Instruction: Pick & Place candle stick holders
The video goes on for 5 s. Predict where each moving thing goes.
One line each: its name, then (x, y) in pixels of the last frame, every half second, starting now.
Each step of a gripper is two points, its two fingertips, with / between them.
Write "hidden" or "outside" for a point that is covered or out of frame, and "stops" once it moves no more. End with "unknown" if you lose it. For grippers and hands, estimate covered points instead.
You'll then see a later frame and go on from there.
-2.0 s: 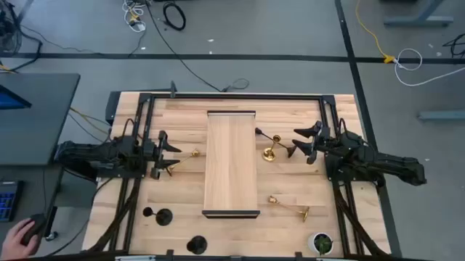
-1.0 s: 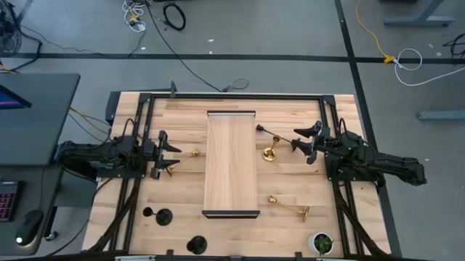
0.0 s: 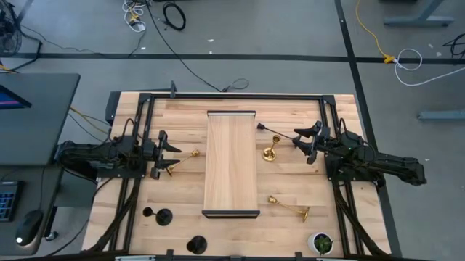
short gold candlestick holder: (271, 149) (271, 149) (271, 149) (271, 149) (271, 149) (271, 149) (271, 149) (270, 150) (274, 145) (268, 127) (241, 115)
robot's right gripper: (291, 140)/(293, 131) (292, 138)/(294, 129) (290, 137)/(293, 129) (282, 151)/(284, 143) (277, 153)/(279, 144) (273, 152)/(275, 143) (263, 151)/(266, 142) (264, 148)/(264, 147) (267, 143)/(267, 143) (263, 119)/(263, 119) (233, 111)/(233, 111)

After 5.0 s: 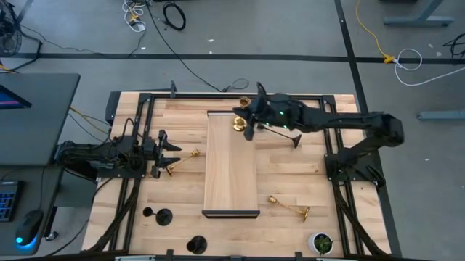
robot's right gripper: (233, 111)/(233, 111) (226, 108)/(226, 108) (226, 110)/(226, 110) (229, 112)/(229, 112) (236, 113)/(236, 113) (239, 114)/(239, 114) (238, 116)/(238, 115) (239, 117)/(242, 110) (258, 117)/(263, 107) (275, 128)/(282, 119) (283, 135)/(290, 128)

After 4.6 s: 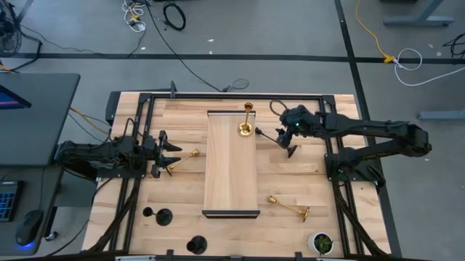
black candlestick holder: (277, 143) (278, 139) (279, 135) (278, 133) (278, 132) (279, 128) (278, 130) (266, 140) (244, 143) (229, 146) (228, 146)
robot's left gripper: (183, 151)/(181, 159) (183, 151)/(181, 159) (183, 151)/(181, 159) (183, 151)/(181, 159) (183, 151)/(181, 159) (181, 147)/(179, 156) (180, 147)/(179, 155) (176, 140)/(174, 148) (183, 135)/(182, 143) (213, 137)/(212, 147) (231, 141)/(229, 151)
robot's right gripper: (276, 130)/(283, 121) (285, 136)/(292, 129) (281, 138)/(288, 130) (280, 137)/(283, 134) (277, 135)/(277, 135) (277, 126)/(277, 126) (273, 131)/(273, 131) (259, 139)/(259, 139) (232, 144)/(232, 144) (222, 146)/(222, 146) (222, 147)/(222, 147)

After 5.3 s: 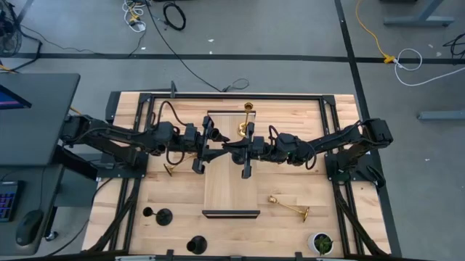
black candlestick holder: (228, 146) (228, 147) (229, 149) (229, 150) (227, 144) (223, 134) (220, 124) (218, 120) stops
robot's left gripper: (231, 140)/(229, 150) (230, 144)/(230, 145) (230, 145)/(230, 145) (231, 146)/(231, 146) (231, 146)/(231, 146) (229, 135)/(229, 135) (223, 118)/(223, 118) (221, 113)/(221, 113) (221, 113)/(221, 113) (220, 112)/(221, 114) (218, 109)/(220, 116)
robot's right gripper: (222, 147)/(222, 147) (222, 147)/(222, 146) (222, 147)/(222, 146) (221, 153)/(222, 142) (222, 157)/(224, 141) (234, 153)/(238, 137) (241, 154)/(245, 138) stops

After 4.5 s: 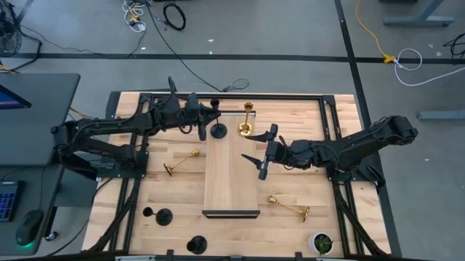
robot's left gripper: (220, 112)/(221, 114) (218, 109)/(220, 116) (197, 112)/(200, 120) (177, 139)/(181, 145) (176, 154)/(181, 160) (175, 159)/(179, 165) (176, 160)/(179, 166) (177, 162)/(179, 164) (175, 162)/(175, 163) (176, 164)/(176, 164) (183, 168)/(183, 168)

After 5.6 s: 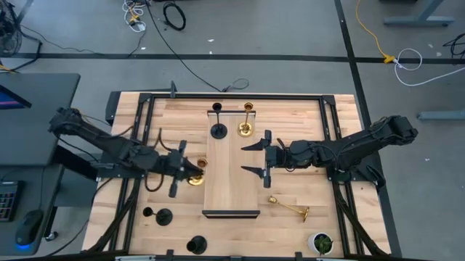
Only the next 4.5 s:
gold candlestick holder: (198, 172) (219, 167) (234, 166) (241, 164) (242, 163) (242, 162) (242, 158) (244, 154) stops
robot's left gripper: (205, 173)/(205, 173) (226, 166)/(226, 167) (241, 164)/(241, 164) (248, 164)/(248, 164) (248, 163)/(248, 165) (248, 163)/(248, 165) (239, 160)/(238, 165) (217, 162)/(216, 167) (207, 160)/(207, 165) (207, 160)/(207, 165)
robot's right gripper: (240, 167)/(241, 150) (238, 165)/(239, 148) (236, 165)/(237, 148) (235, 164)/(237, 147) (236, 160)/(236, 152) (236, 157)/(236, 156) (236, 156)/(236, 156) (238, 148)/(238, 148) stops

